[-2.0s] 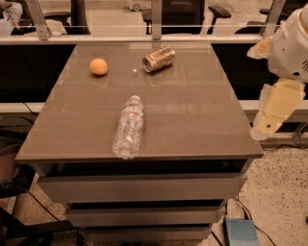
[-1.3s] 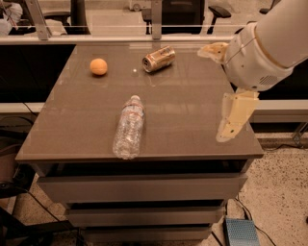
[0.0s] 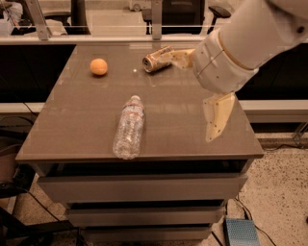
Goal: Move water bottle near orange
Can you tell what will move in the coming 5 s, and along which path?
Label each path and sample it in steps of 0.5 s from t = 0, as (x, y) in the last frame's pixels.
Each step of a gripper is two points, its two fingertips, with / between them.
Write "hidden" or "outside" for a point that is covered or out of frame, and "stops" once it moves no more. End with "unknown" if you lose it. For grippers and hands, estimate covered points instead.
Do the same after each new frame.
clear plastic water bottle: (129, 128) (129, 128) (129, 128) (129, 128) (129, 128) (135, 131) (132, 130) (129, 119) (129, 112) (130, 105) (132, 91)
robot gripper with yellow fingers: (157, 59)/(207, 142) (134, 76)/(199, 136) (122, 87)/(191, 131) (115, 99)/(182, 130) (115, 110)/(172, 134) (129, 117)/(164, 131) (129, 117)/(153, 128) (130, 105)/(152, 118) (129, 98)/(152, 112) (128, 90)/(151, 104) (126, 75)/(151, 87)

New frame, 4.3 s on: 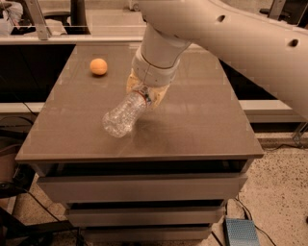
clear plastic water bottle: (129, 109) (131, 95) (131, 82) (126, 72) (121, 68) (118, 65) (117, 63) (117, 64) (117, 64) (118, 67) (118, 73)
robot gripper with yellow fingers: (129, 95)/(151, 110) (127, 80)/(151, 93) (123, 66)/(148, 75) (117, 57)/(142, 65) (111, 54)/(136, 59) (107, 53)/(131, 56) (106, 52)/(130, 54) (106, 53)/(130, 55) (106, 54)/(130, 55) (101, 53)/(133, 55) (86, 49)/(144, 53)

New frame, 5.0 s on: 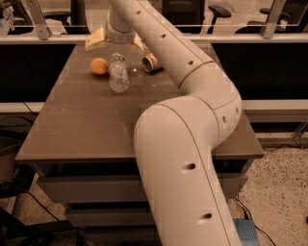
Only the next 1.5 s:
robot gripper with yellow fingers: (86, 49)/(144, 53) (90, 44)/(148, 52) (103, 30)/(161, 51) (126, 22)/(181, 58)

